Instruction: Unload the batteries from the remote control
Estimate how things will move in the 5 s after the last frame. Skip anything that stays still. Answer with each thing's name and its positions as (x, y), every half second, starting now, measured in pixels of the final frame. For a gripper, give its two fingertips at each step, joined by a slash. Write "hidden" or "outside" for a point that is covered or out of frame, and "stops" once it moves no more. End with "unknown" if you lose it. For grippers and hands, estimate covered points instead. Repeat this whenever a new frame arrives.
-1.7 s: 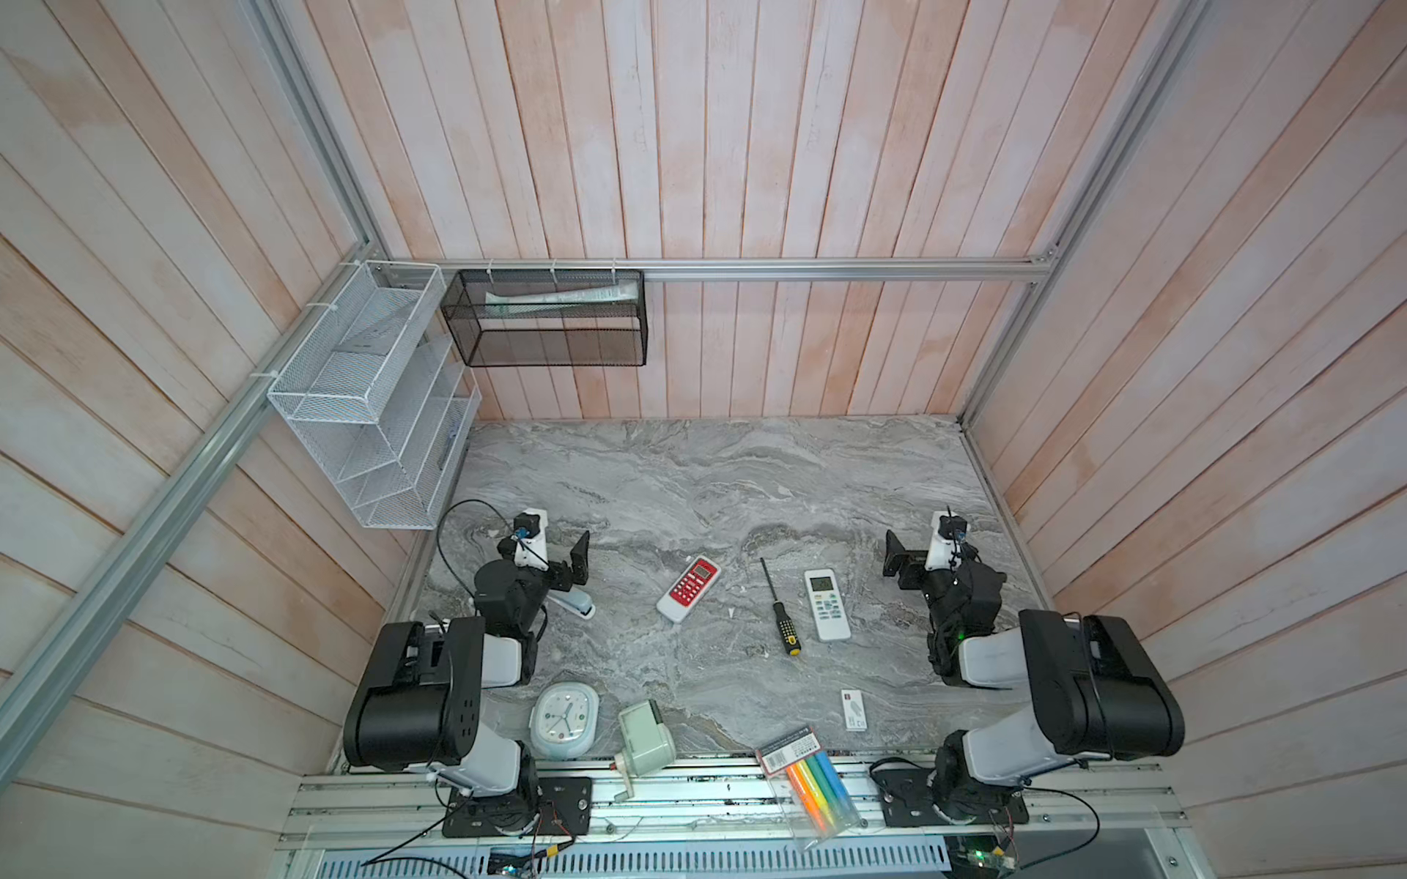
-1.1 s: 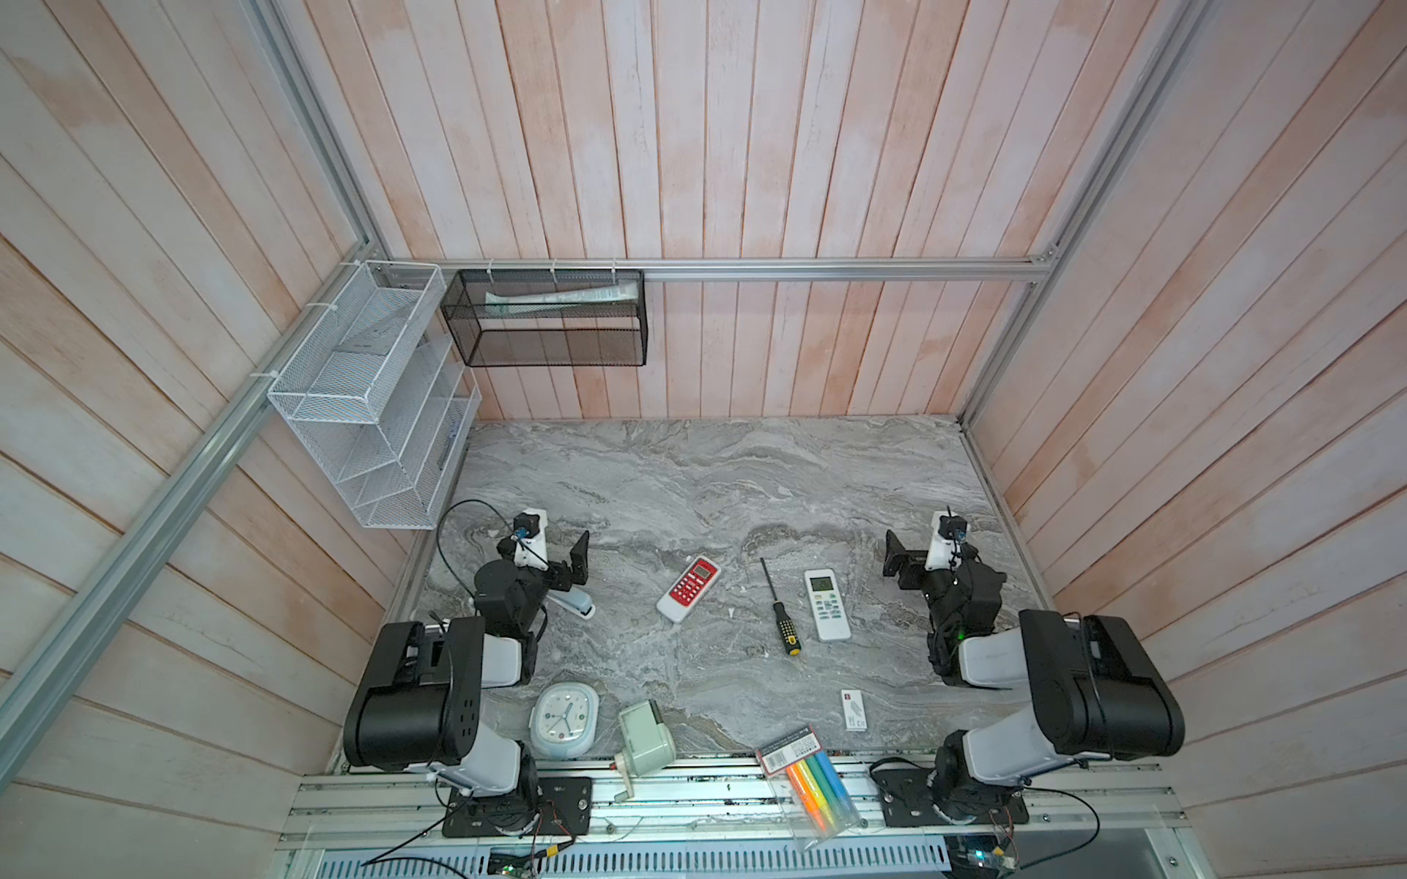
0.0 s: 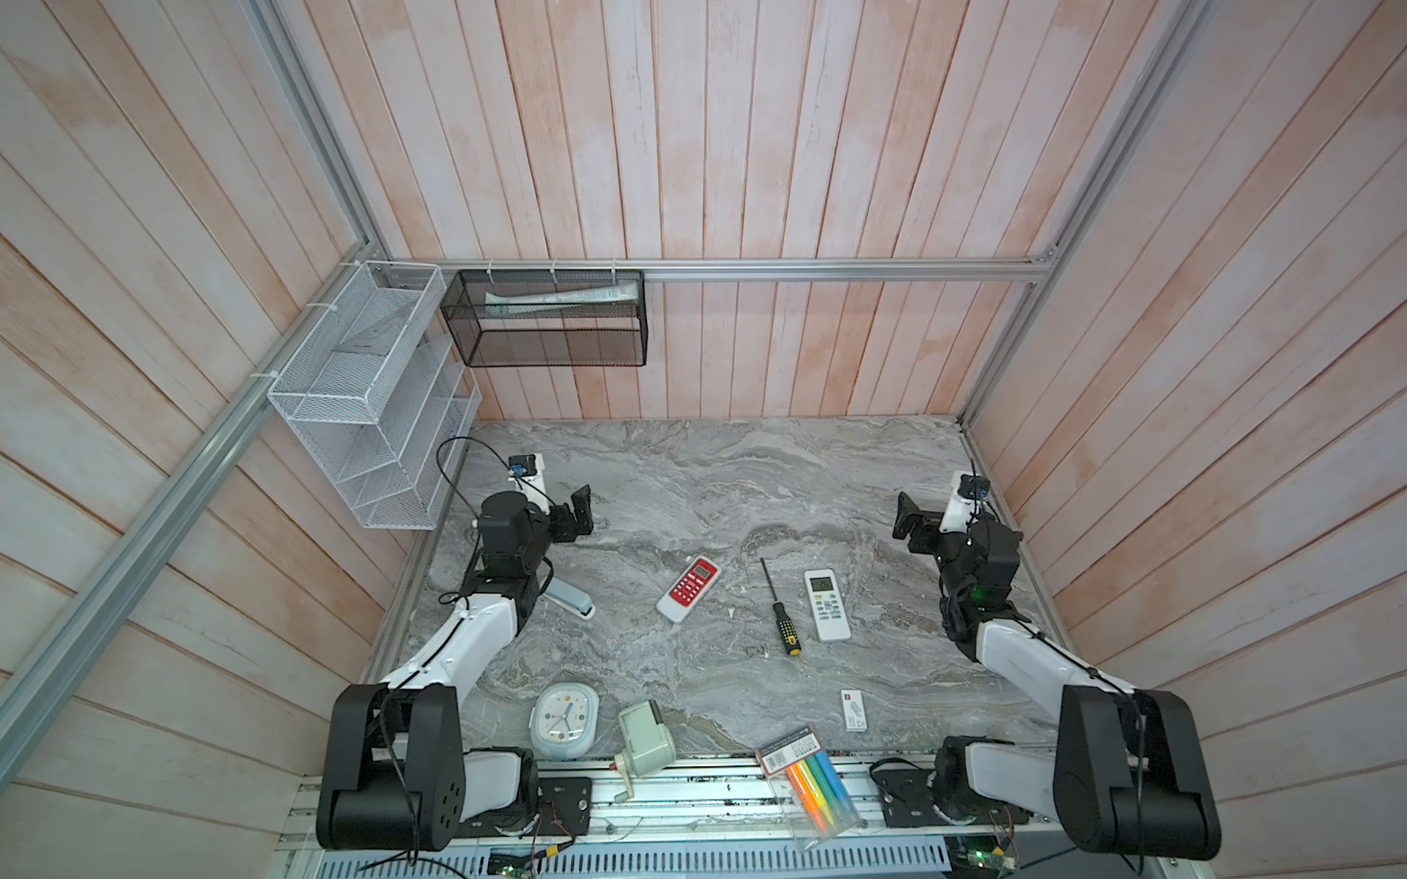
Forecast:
red and white remote control: (688, 587) (688, 587) (688, 587) (688, 587) (688, 587) (690, 587) (703, 554) (716, 538) (717, 538) (722, 540) (729, 542)
left gripper: (589, 486)/(563, 490) (651, 538)/(622, 531) (712, 591)/(682, 571) (713, 591)/(681, 571) (710, 589)/(679, 569) (708, 585)/(683, 571) (719, 545)/(694, 538) (728, 525)/(705, 526) (730, 523)/(706, 525) (717, 510)/(690, 509) (700, 493)/(668, 486)
right gripper: (901, 492)/(928, 497) (855, 532)/(867, 519) (809, 571)/(807, 541) (808, 574)/(804, 543) (807, 576)/(802, 545) (803, 574)/(799, 543) (789, 578)/(775, 546) (753, 583)/(732, 550) (734, 575)/(717, 550) (733, 567)/(727, 549) (734, 561)/(740, 548)

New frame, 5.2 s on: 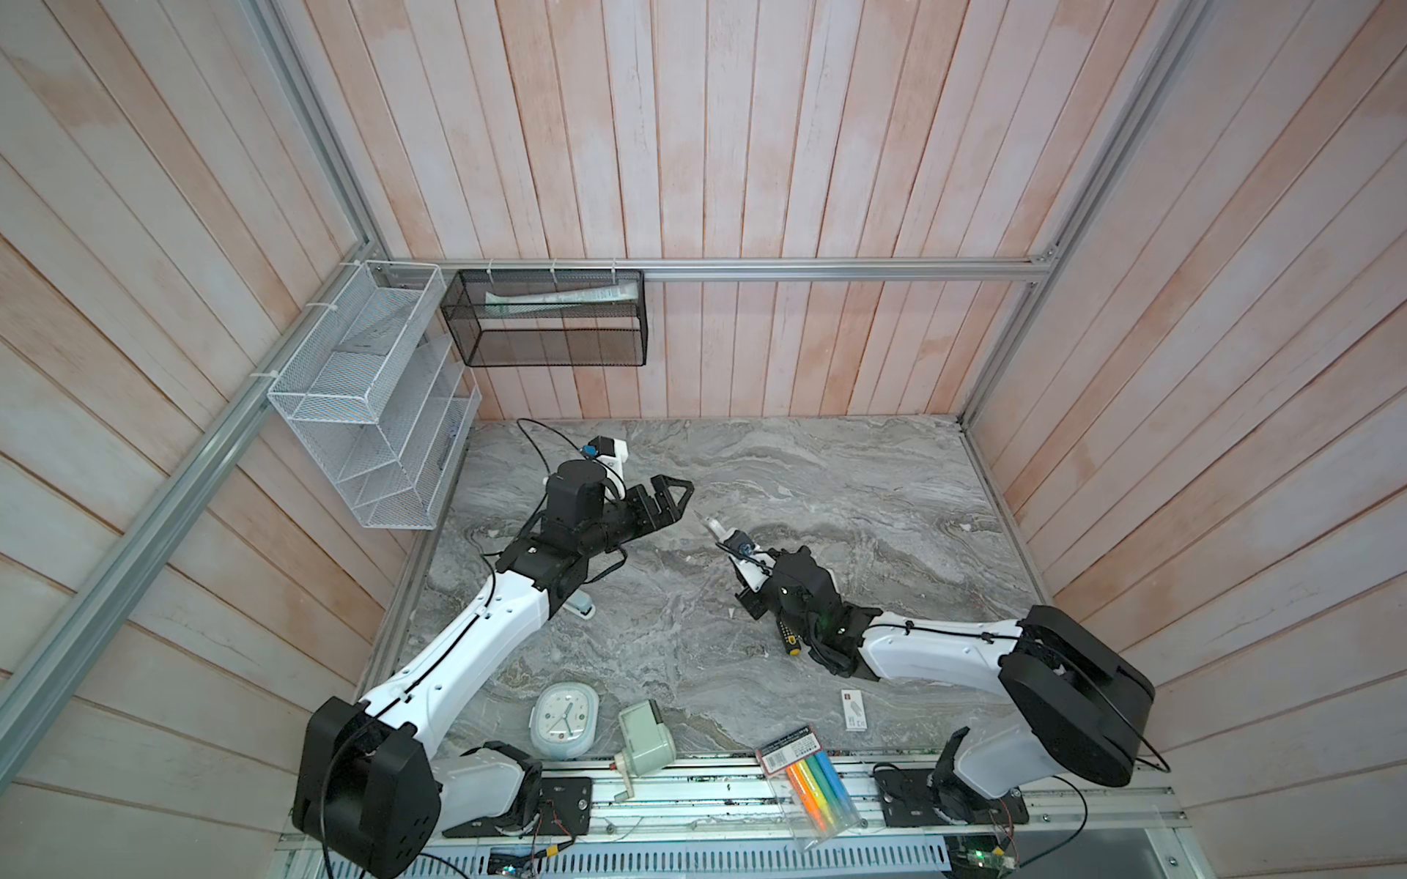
red and white remote control: (732, 543) (728, 547) (728, 541) (725, 536) (722, 534) (720, 534) (717, 534) (688, 516) (680, 531) (690, 532) (695, 528)
white battery cover: hidden (752, 558) (756, 547) (753, 542) (751, 541) (750, 541) (748, 541) (717, 518) (708, 533) (720, 536) (726, 533)
left gripper: (693, 486)/(660, 477) (697, 505)/(662, 492) (706, 521)/(671, 503) (709, 526)/(678, 508) (711, 526)/(689, 516) (712, 528)/(699, 525) (710, 530)/(699, 527) (681, 513)/(672, 515) (673, 528)/(664, 531) (684, 530)/(675, 532) (688, 526)/(680, 528)
right gripper: (734, 558)/(745, 547) (730, 556)/(736, 538) (734, 552)/(734, 532) (731, 547)/(731, 527) (729, 545)/(729, 525) (728, 545)/(728, 525) (724, 543)/(732, 523) (713, 561)/(736, 523) (757, 565)/(743, 527) (747, 543)/(735, 520) (733, 531)/(726, 519)

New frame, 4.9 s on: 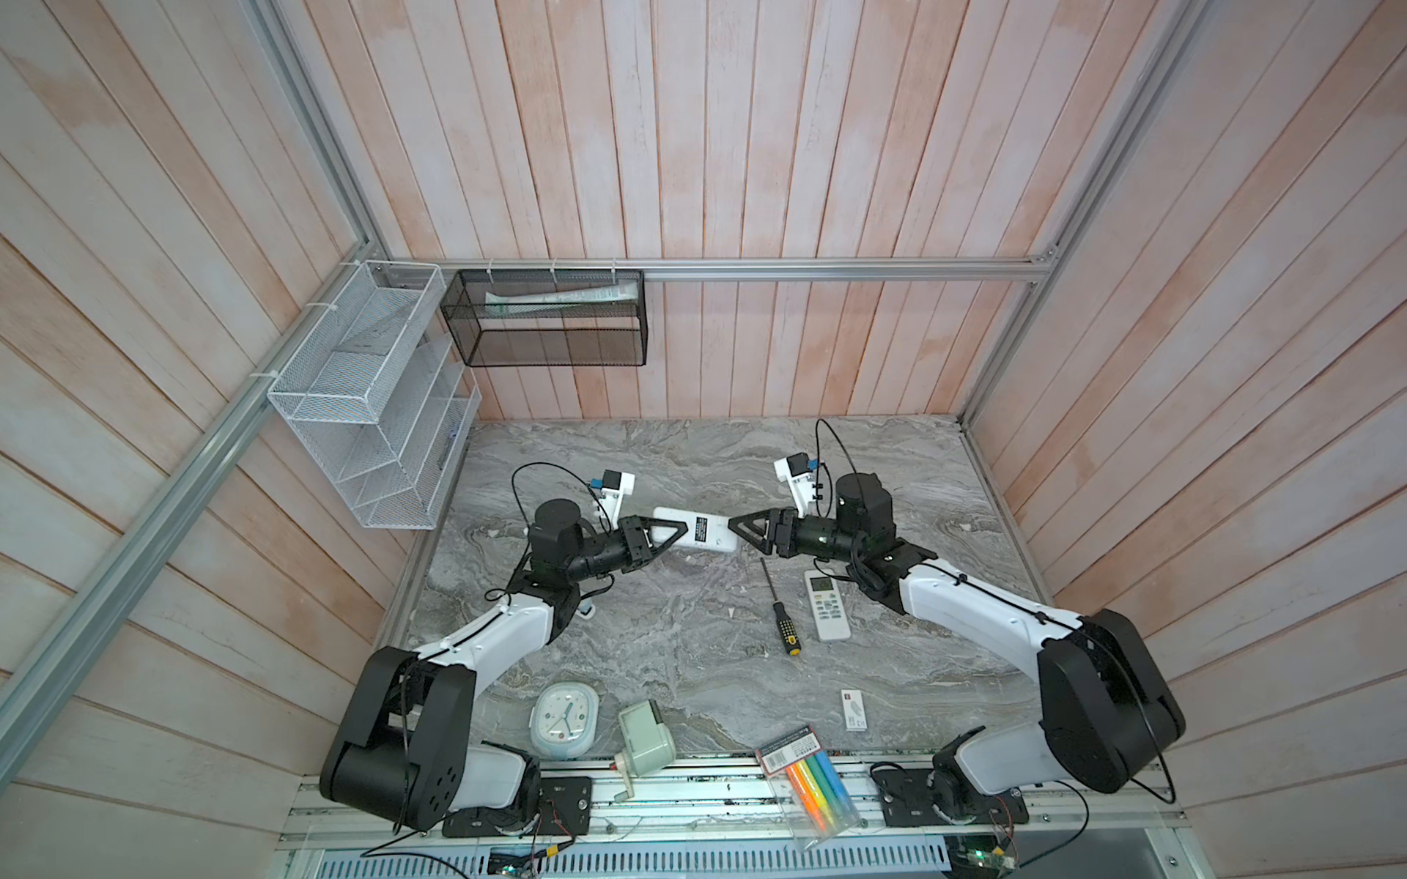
white battery cover: (725, 534) (727, 528) (728, 520) (728, 516) (728, 518) (728, 519) (728, 519) (727, 517) (724, 515) (725, 509) (749, 511)

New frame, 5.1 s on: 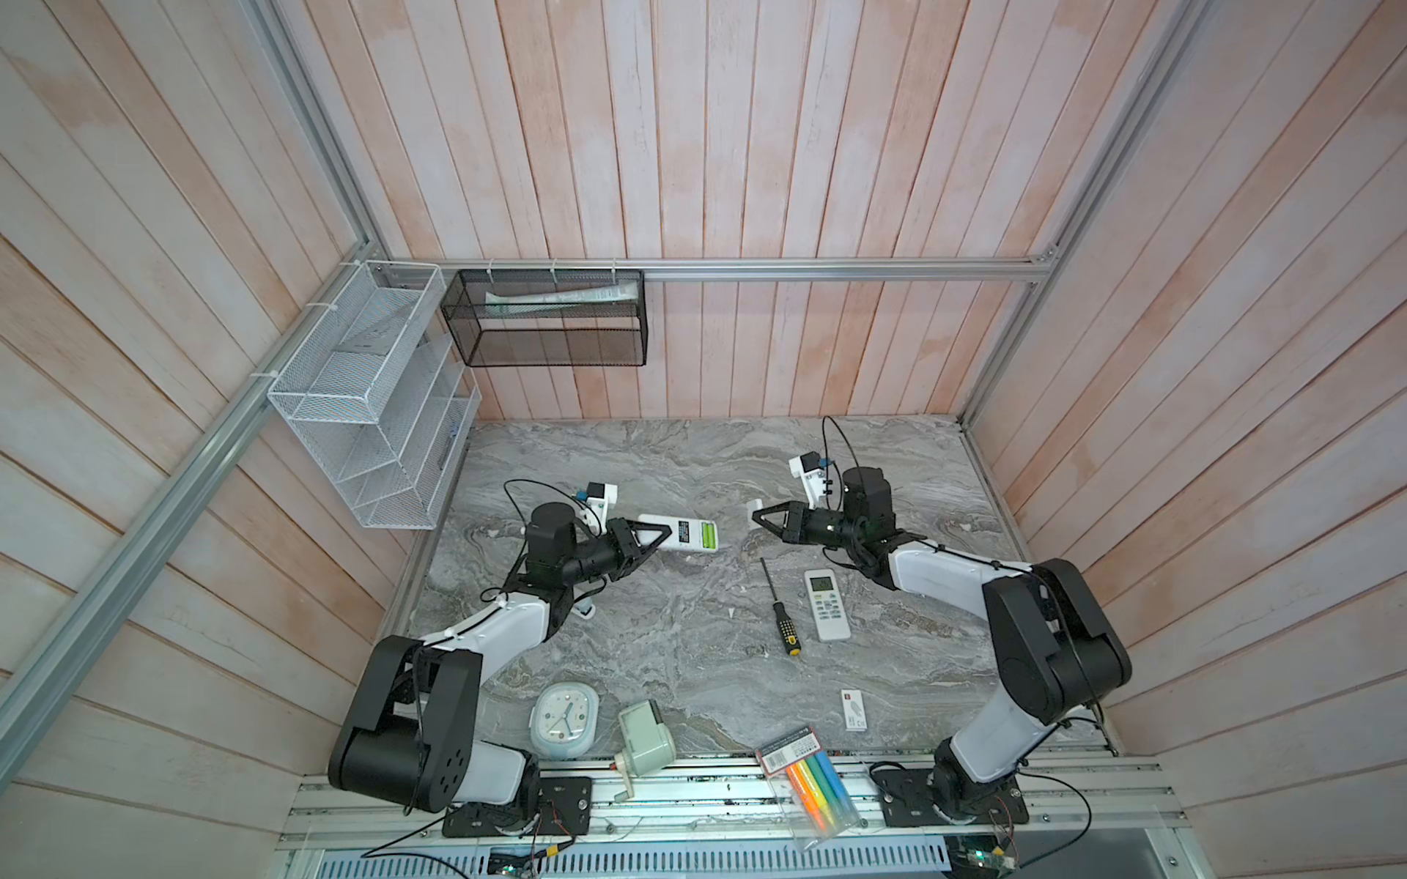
red and white remote control: (677, 532) (675, 534) (675, 534) (675, 541) (675, 551) (675, 553) (675, 556) (676, 555) (692, 546) (712, 556) (712, 561)
white battery cover: (756, 512) (752, 530) (750, 537) (750, 541) (750, 541) hidden hidden hidden hidden hidden hidden
left gripper: (671, 530)/(662, 532) (668, 532)/(660, 534) (668, 532)/(660, 534) (669, 538)/(661, 540) (671, 547)/(662, 549) (671, 550)/(662, 552) (671, 553)/(662, 556) (671, 553)/(660, 554) (676, 544)/(638, 529) (655, 523)/(618, 514) (655, 527)/(618, 516)
right gripper: (756, 519)/(752, 512) (750, 534)/(745, 530) (752, 537)/(748, 528) (764, 536)/(755, 521) (760, 539)/(745, 525) (724, 549)/(711, 549) (688, 559)/(677, 573) (684, 560)/(671, 575) (697, 552)/(681, 567) (721, 561)/(703, 574) (719, 567)/(699, 581)

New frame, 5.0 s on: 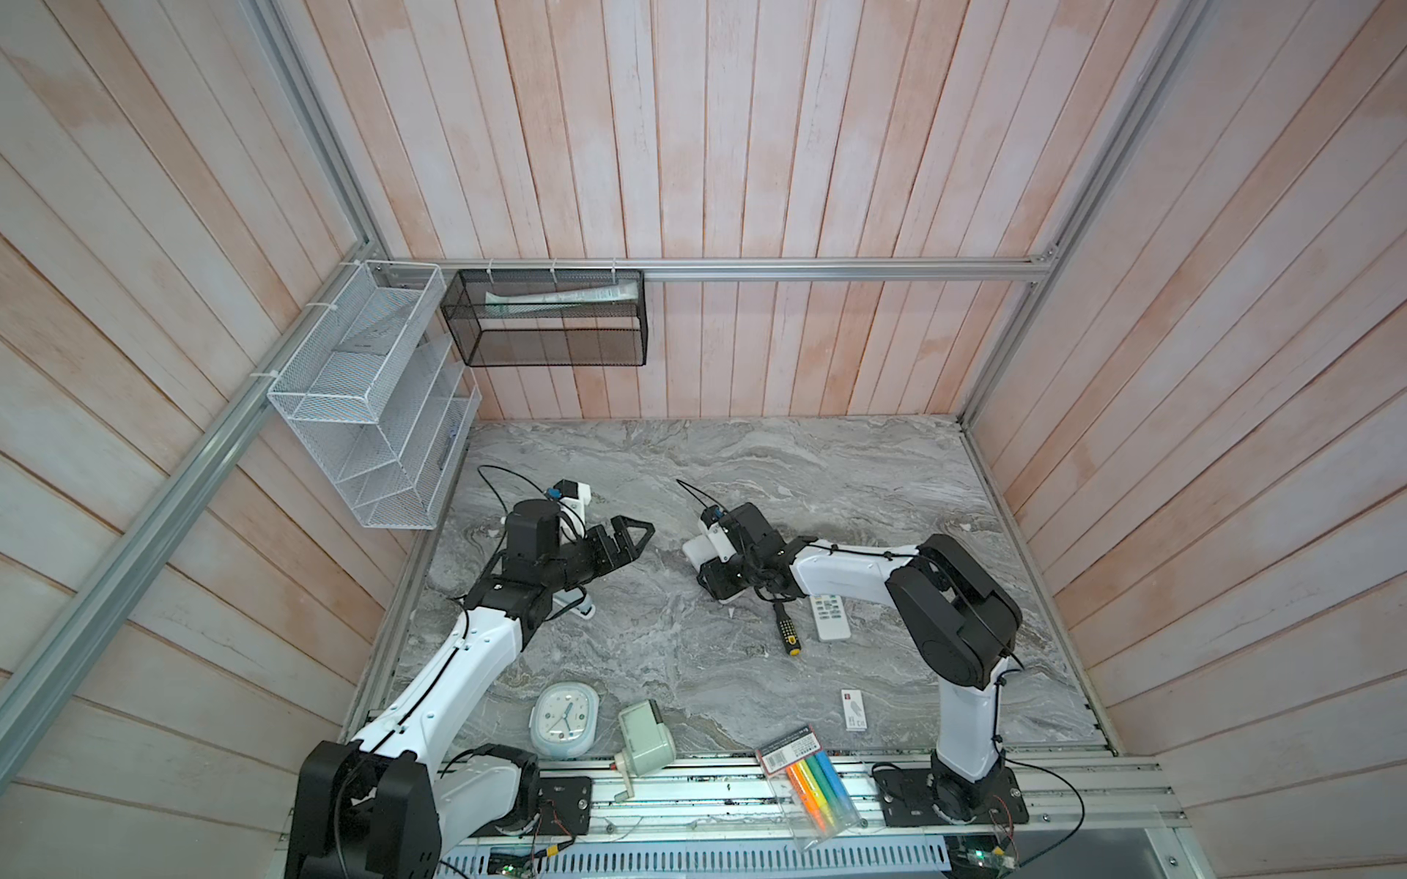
black and yellow screwdriver: (780, 611) (780, 611) (780, 611) (780, 611) (780, 611) (780, 611) (780, 611) (780, 610) (777, 605) (741, 578) (715, 571)
left gripper: (655, 527)/(618, 516) (655, 527)/(618, 516) (655, 527)/(618, 516) (655, 527)/(618, 516) (656, 528)/(619, 519) (662, 535)/(627, 525) (680, 546)/(645, 531) (682, 541)/(649, 526) (685, 535)/(650, 522) (693, 531)/(660, 519) (697, 534)/(673, 524)
right gripper: (719, 567)/(699, 580) (715, 572)/(696, 586) (716, 575)/(698, 588) (718, 588)/(697, 601) (723, 598)/(696, 605) (751, 604)/(728, 592) (794, 628)/(773, 628) (792, 624)/(777, 626) (788, 615)/(774, 619) (758, 597)/(746, 603) (734, 589)/(723, 596)

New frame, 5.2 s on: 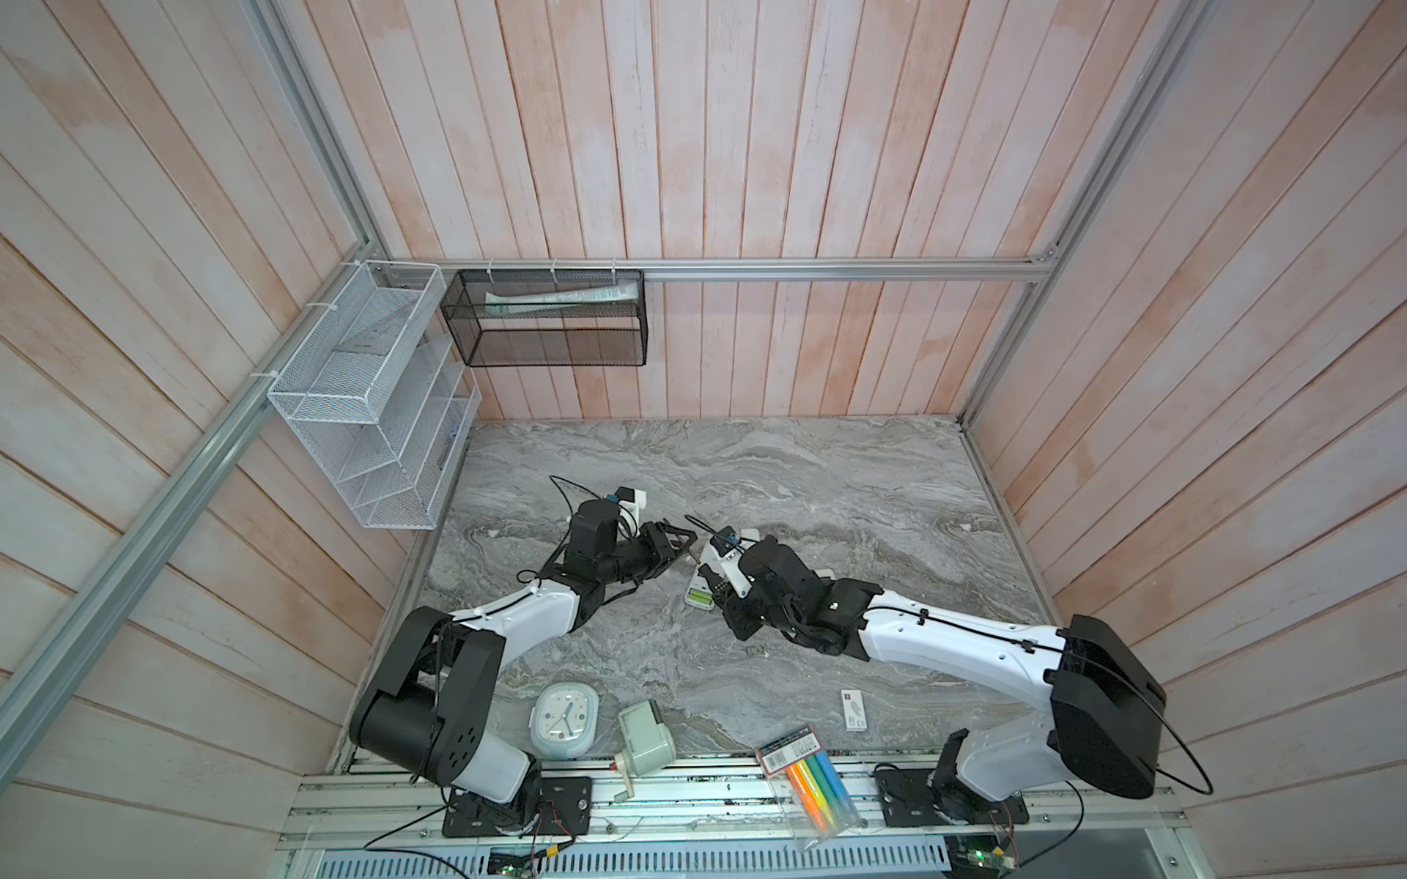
black and yellow screwdriver: (710, 576) (708, 573) (709, 563) (705, 554) (702, 550) (702, 551) (703, 553) (728, 559) (770, 561) (798, 563) (807, 563)
left gripper: (697, 536)/(679, 527) (696, 529)/(688, 527) (688, 524)/(681, 521) (680, 518)/(674, 515) (678, 515)/(673, 513) (677, 518)/(673, 512) (677, 525)/(674, 512) (682, 530)/(677, 503) (707, 519)/(681, 500) (727, 545)/(705, 524) (734, 565)/(697, 554)
right gripper: (728, 589)/(717, 596) (725, 586)/(715, 592) (726, 571)/(718, 578) (726, 563)/(719, 570) (719, 558)/(713, 568) (717, 556)/(711, 566) (718, 556)/(712, 565) (744, 562)/(736, 570) (787, 570)/(777, 576) (814, 574)/(803, 580) (822, 574)/(811, 580)

